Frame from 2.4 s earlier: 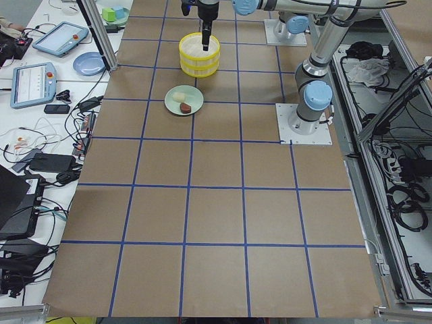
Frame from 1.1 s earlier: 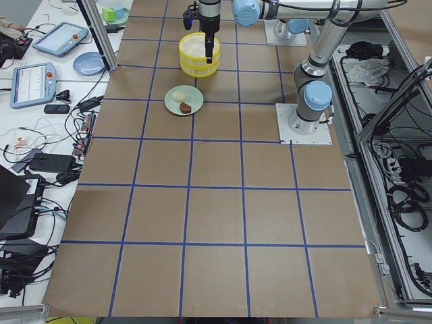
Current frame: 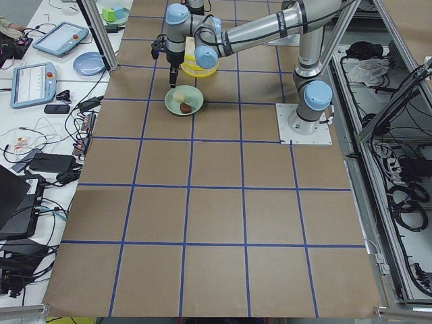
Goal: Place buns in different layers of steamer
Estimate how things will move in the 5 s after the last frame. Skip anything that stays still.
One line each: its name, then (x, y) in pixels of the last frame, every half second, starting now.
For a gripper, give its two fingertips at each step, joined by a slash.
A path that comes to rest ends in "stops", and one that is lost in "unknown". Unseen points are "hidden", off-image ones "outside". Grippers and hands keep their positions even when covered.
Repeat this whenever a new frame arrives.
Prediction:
yellow steamer layer: (199, 50) (202, 28) (206, 10) (212, 2) hidden hidden hidden hidden hidden hidden hidden
white bun: (179, 97) (179, 97) (179, 97) (179, 97) (179, 97) (177, 91) (174, 79) (180, 66) (192, 53) (196, 54) (197, 58)
left gripper: (172, 88)/(173, 80) (171, 93)/(172, 86) (171, 97)/(172, 90) (175, 100)/(176, 93) (177, 100)/(177, 94) (176, 94)/(177, 89) (174, 80)/(175, 76) (179, 67)/(180, 62) (192, 53)/(193, 49) stops

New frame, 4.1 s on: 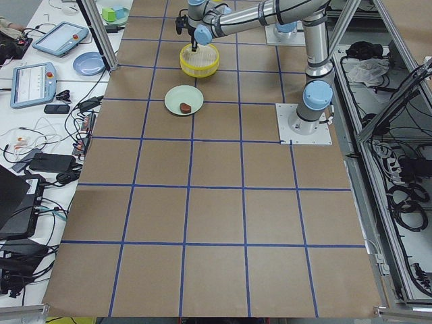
yellow steamer layer: hidden hidden hidden hidden (201, 20) (199, 33) (198, 45) (198, 47) stops
white bun: (194, 51) (196, 55) (197, 59) (198, 61) hidden hidden hidden hidden hidden hidden hidden
brown bun: (186, 108) (186, 108) (186, 108) (186, 108) (186, 108) (186, 108) (186, 108) (186, 108) (186, 108) (181, 97) (178, 82)
left gripper: (194, 51)/(194, 47) (194, 53)/(195, 48) (195, 54)/(195, 49) (190, 61)/(190, 56) (178, 76)/(179, 69) (174, 91)/(179, 82) (175, 102)/(183, 93) (177, 105)/(185, 99) (180, 108)/(188, 105) (177, 98)/(184, 95) (176, 84)/(180, 79)
right gripper: outside outside outside outside (199, 7)/(199, 5) (197, 20)/(197, 18) (196, 31)/(196, 28) (197, 33)/(197, 29) (198, 35)/(198, 30) (201, 21)/(201, 16) (205, 7)/(205, 2)

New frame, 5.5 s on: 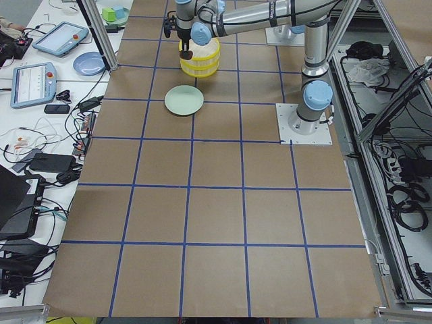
brown bun: (186, 55) (194, 47) (198, 46) (198, 50) (198, 53) stops
left gripper: (186, 56)/(187, 51) (194, 48)/(195, 44) (197, 47)/(197, 42) (195, 50)/(195, 44) (193, 53)/(193, 47) (194, 53)/(195, 46) (198, 52)/(199, 44) (203, 50)/(203, 43) (206, 49)/(206, 42) stops

